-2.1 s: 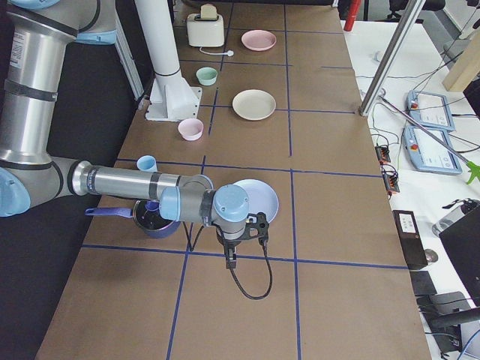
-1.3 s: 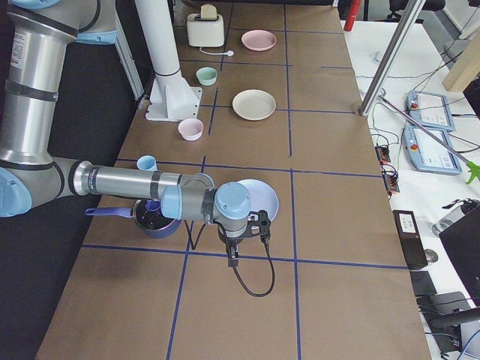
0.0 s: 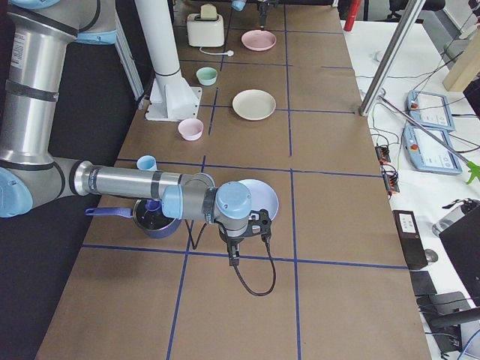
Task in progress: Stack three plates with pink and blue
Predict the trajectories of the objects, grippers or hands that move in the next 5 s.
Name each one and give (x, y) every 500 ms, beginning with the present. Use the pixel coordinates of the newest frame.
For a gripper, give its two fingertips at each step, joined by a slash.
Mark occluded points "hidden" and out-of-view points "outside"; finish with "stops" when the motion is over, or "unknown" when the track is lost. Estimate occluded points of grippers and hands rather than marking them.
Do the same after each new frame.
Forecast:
pink plate: (259, 40) (262, 41) (265, 42) (267, 43) (267, 55) (264, 68) (260, 81) (255, 94) (253, 102) stops
robot's left gripper: (262, 32)/(260, 37) (260, 36)/(260, 38) (258, 39)/(258, 39) (265, 40)/(265, 40) (262, 58)/(263, 58) (249, 79)/(249, 80) (247, 87)/(247, 88) (250, 90)/(250, 91) (251, 86)/(252, 90) (264, 58)/(261, 66) (270, 17)/(266, 24)
robot's right gripper: (231, 233)/(233, 259) (231, 233)/(233, 260) (231, 233)/(233, 260) (231, 233)/(233, 259) (231, 233)/(233, 260) (231, 234)/(232, 260) (230, 234)/(232, 260) (230, 233)/(232, 260) (233, 230)/(236, 257) (239, 225)/(243, 251) (248, 217)/(251, 243)

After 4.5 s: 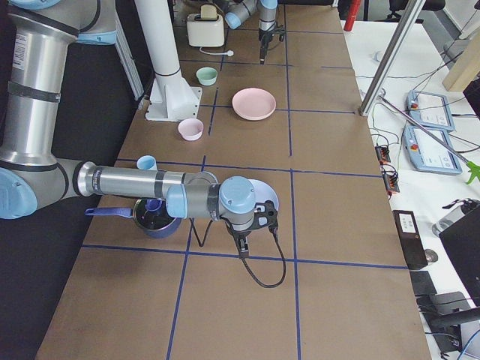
blue plate: (251, 203) (251, 203) (251, 203) (251, 203) (251, 203) (251, 203) (247, 198) (255, 177) (266, 142) (267, 109) (264, 100)
robot's left gripper: (264, 58)/(261, 66) (270, 18)/(266, 25) outside/(256, 2) outside stops
robot's right gripper: (239, 225)/(243, 251) (248, 217)/(251, 243) (251, 211)/(254, 237) (253, 211)/(254, 234) (248, 215)/(248, 236) (245, 220)/(245, 234) (245, 224)/(245, 227) (253, 200)/(253, 201) (271, 156)/(271, 157) (268, 122)/(268, 123) (257, 111)/(257, 112)

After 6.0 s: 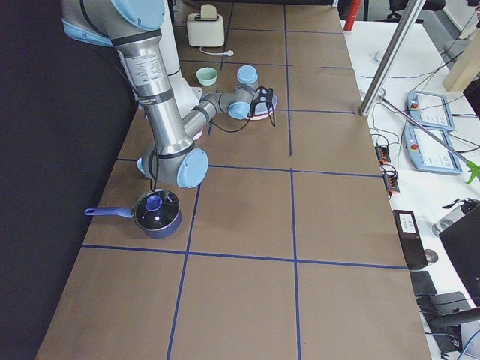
robot's right gripper: (253, 114)/(253, 115) (258, 107)/(256, 120) (278, 123)/(278, 140) (281, 176)/(288, 195) (246, 234)/(251, 260) (233, 244)/(235, 271) stops

